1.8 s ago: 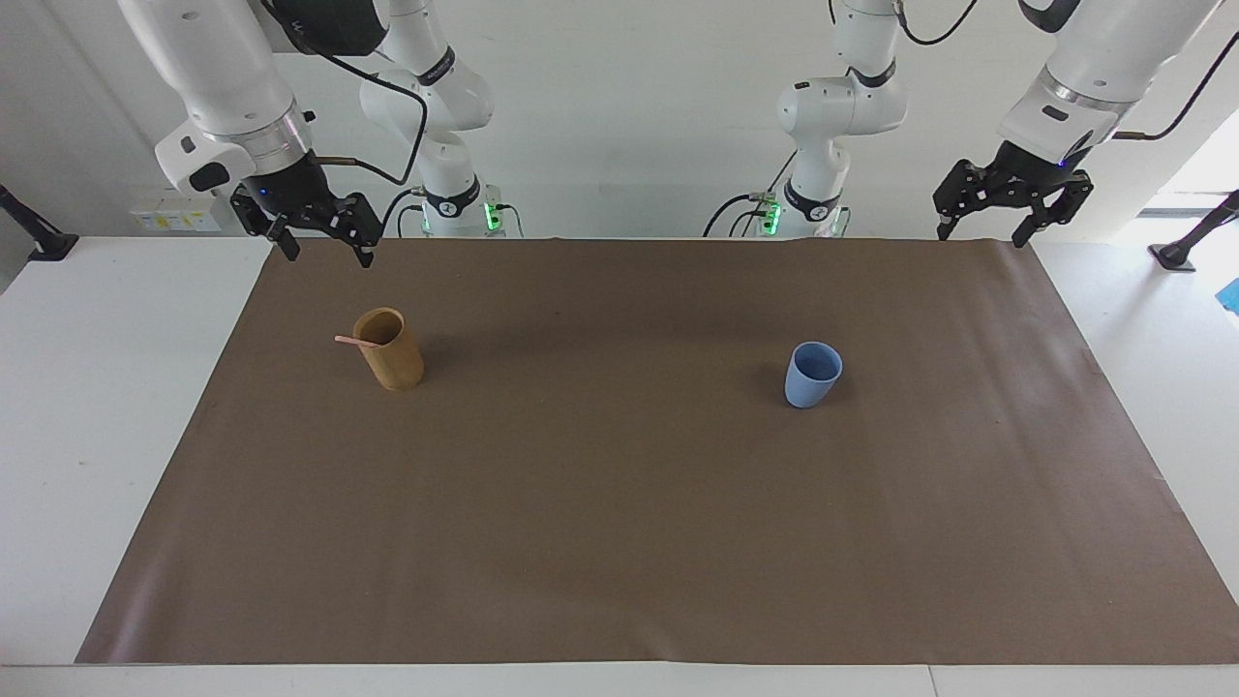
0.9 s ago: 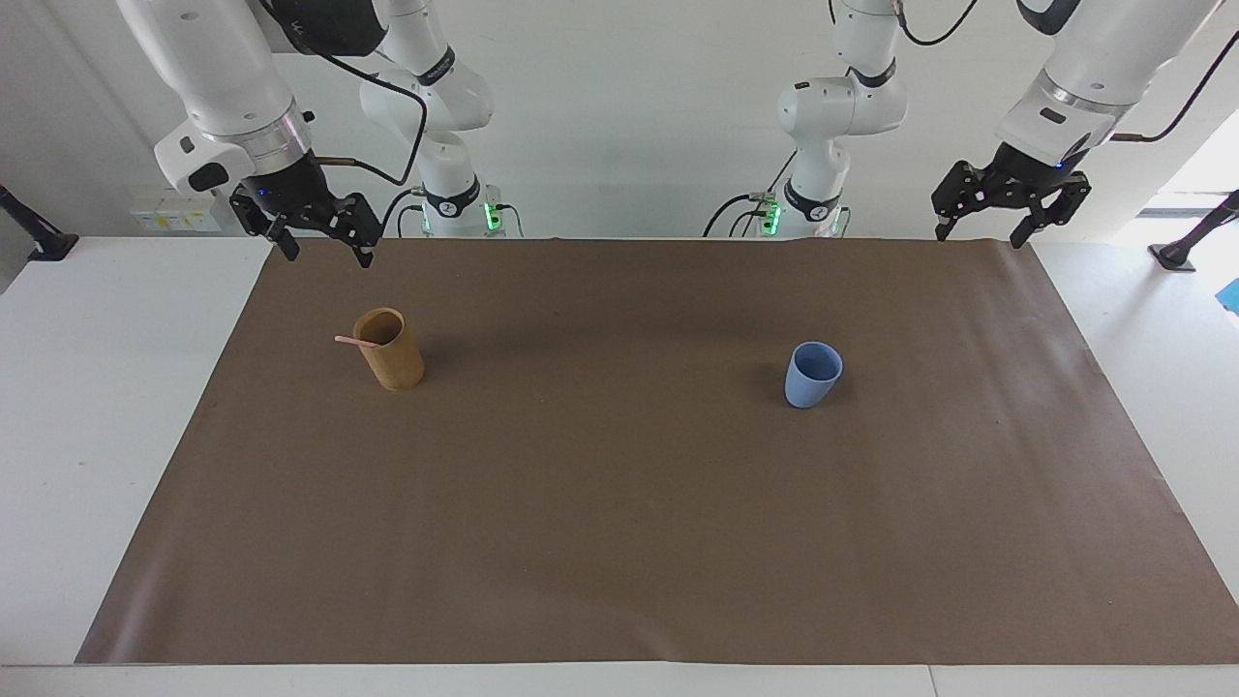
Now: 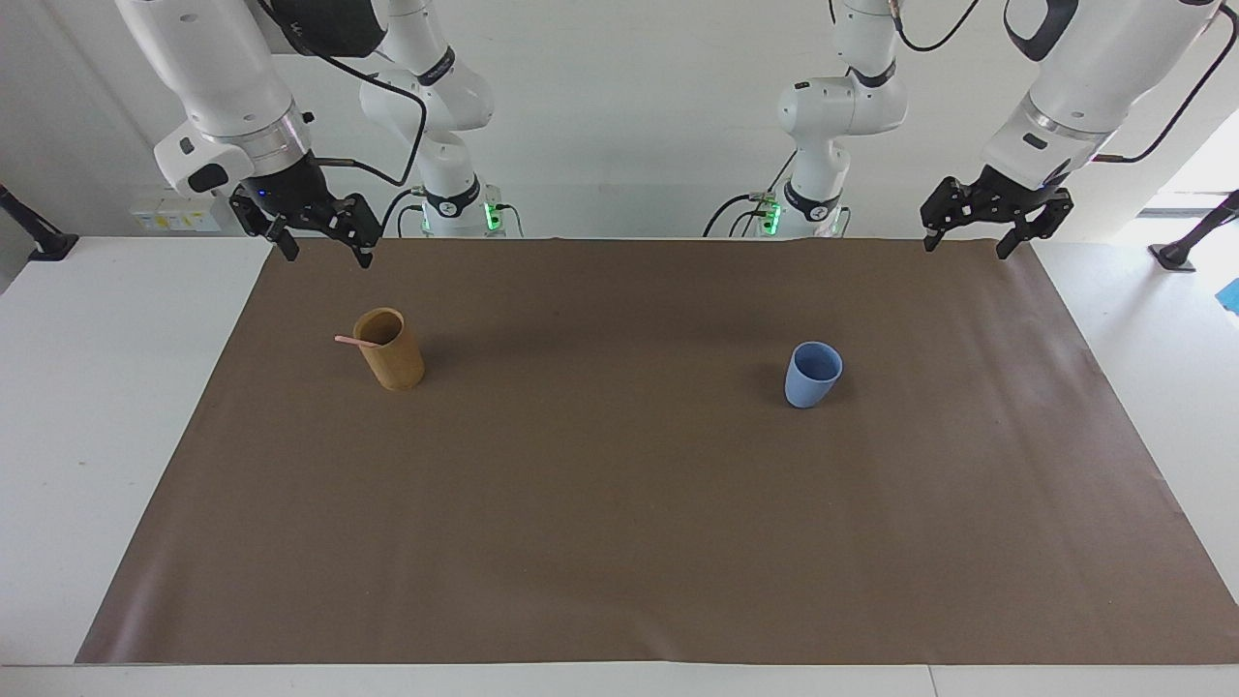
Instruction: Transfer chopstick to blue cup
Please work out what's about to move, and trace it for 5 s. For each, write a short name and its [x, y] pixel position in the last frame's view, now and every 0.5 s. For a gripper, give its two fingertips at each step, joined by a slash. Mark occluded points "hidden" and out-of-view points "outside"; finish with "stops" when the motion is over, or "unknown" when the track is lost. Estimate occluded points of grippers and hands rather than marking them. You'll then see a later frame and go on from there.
pink chopstick: [372, 347] [372, 347] [372, 347] [372, 347] [372, 347] [374, 346] [373, 334] [365, 311] [370, 290] [415, 280] [468, 287]
blue cup: [813, 374] [813, 374] [813, 374] [813, 374] [813, 374] [808, 374] [752, 364] [667, 349] [649, 352] stops
robot's left gripper: [934, 246]/[1001, 252] [913, 277]/[977, 283] [867, 325]/[924, 326] [828, 365]/[880, 364] [815, 373]/[851, 372] [826, 375]/[829, 375] [741, 358]/[744, 358] [677, 352]/[680, 353] [658, 352]/[661, 353] [655, 357]/[658, 357] [646, 359]/[680, 360]
robot's right gripper: [297, 255]/[366, 262] [298, 261]/[366, 268] [296, 287]/[363, 293] [307, 326]/[370, 330] [317, 348]/[372, 351] [339, 347]/[353, 348] [335, 320]/[340, 320] [317, 289]/[322, 290] [284, 261]/[289, 264] [365, 261]/[368, 264] [416, 267]/[418, 270]

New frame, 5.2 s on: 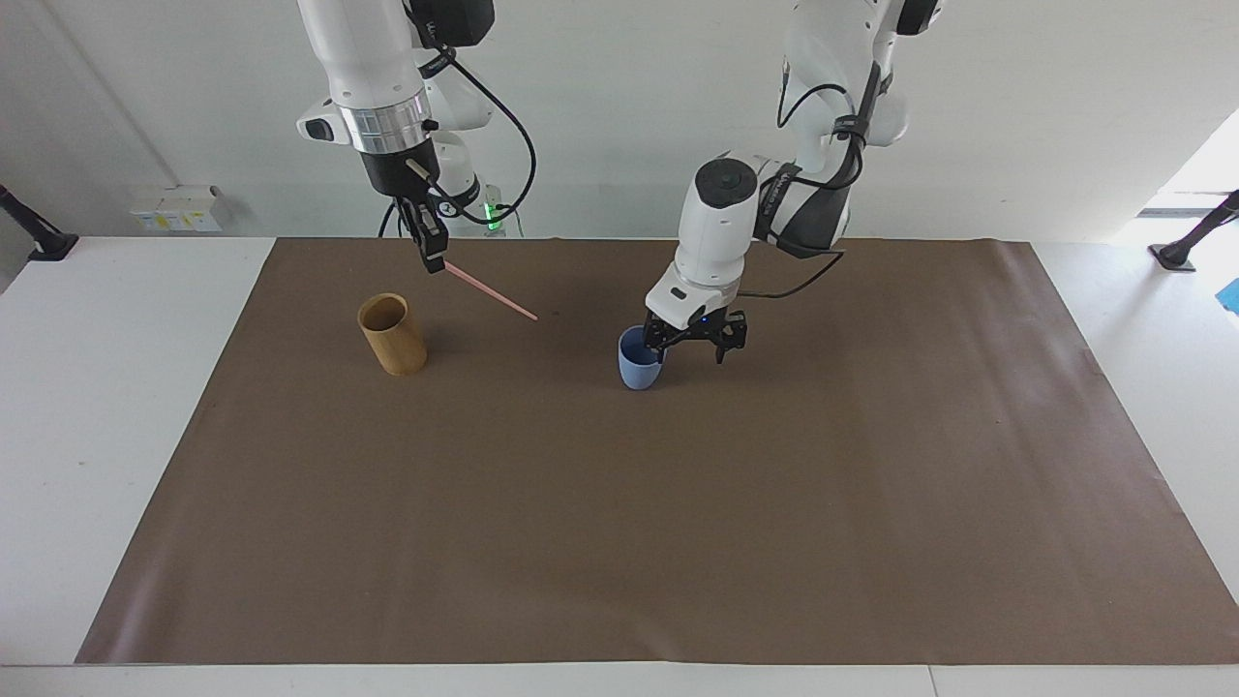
pink chopstick: [490, 290] [557, 298] [603, 312] [622, 324] [623, 338] [622, 342] stops
robot's left gripper: [661, 362]/[713, 362] [784, 350]/[843, 348] [887, 343]/[949, 347] [930, 331]/[994, 337] [948, 283]/[1018, 289] [953, 263]/[1023, 267] [953, 253]/[1024, 258] [950, 255]/[1019, 259] [946, 252]/[1014, 256] stops
robot's right gripper: [434, 265]/[436, 269] [510, 273]/[512, 276] [564, 287]/[567, 289] [587, 302]/[590, 305] [581, 314]/[584, 317] [578, 320]/[584, 324] [566, 311]/[592, 328] [472, 284]/[523, 307] [387, 266]/[452, 273] [324, 250]/[395, 256] [326, 258]/[396, 263]

